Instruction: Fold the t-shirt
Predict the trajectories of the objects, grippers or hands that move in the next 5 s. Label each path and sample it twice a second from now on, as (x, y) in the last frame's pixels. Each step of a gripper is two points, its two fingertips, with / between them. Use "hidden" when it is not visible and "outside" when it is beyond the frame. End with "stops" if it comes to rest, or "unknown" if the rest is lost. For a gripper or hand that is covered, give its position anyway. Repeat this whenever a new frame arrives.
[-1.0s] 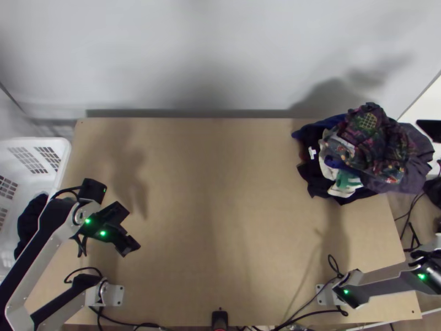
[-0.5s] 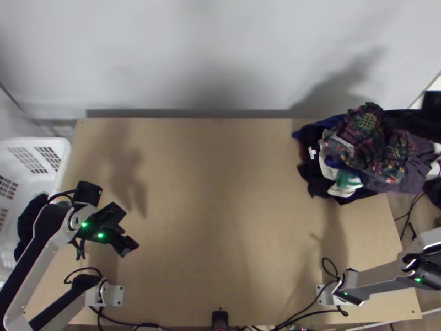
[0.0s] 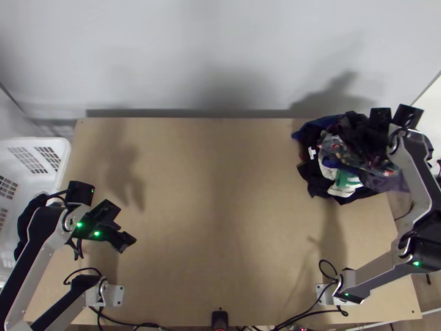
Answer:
robot's left gripper: (120, 230)/(136, 243) (119, 226)/(136, 238) (119, 225)/(136, 238) (116, 214)/(135, 226) (100, 192)/(125, 202) (103, 196)/(129, 207) (109, 200)/(134, 211) (108, 203)/(133, 214) stops
robot's right gripper: (348, 126)/(348, 126) (350, 121)/(372, 122) (351, 118)/(375, 119) (378, 122)/(413, 123) (378, 176)/(419, 181) (367, 196)/(402, 202) (350, 204)/(383, 207) (341, 209)/(372, 207) stops

